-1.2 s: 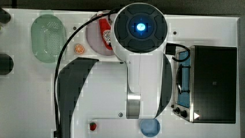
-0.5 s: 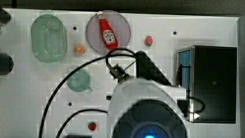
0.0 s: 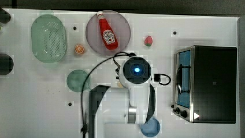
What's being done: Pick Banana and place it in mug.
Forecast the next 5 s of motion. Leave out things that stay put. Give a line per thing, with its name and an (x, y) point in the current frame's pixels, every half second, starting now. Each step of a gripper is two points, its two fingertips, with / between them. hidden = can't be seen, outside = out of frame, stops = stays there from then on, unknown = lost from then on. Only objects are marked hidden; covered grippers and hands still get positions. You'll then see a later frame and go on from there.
yellow toy banana: (126, 85) (126, 85) (126, 85) (125, 85) (127, 86) (128, 85) (114, 82) (89, 95) (72, 94) hidden hidden
gripper: (136, 90)/(123, 76) (136, 93)/(122, 84) (136, 84)/(122, 76) (131, 83)/(124, 79) (133, 87)/(127, 84) (139, 80)/(130, 76) (118, 78)/(108, 74) (85, 90)/(76, 89) (70, 86)/(61, 84) (78, 90)/(71, 87) (82, 89)/(67, 80)

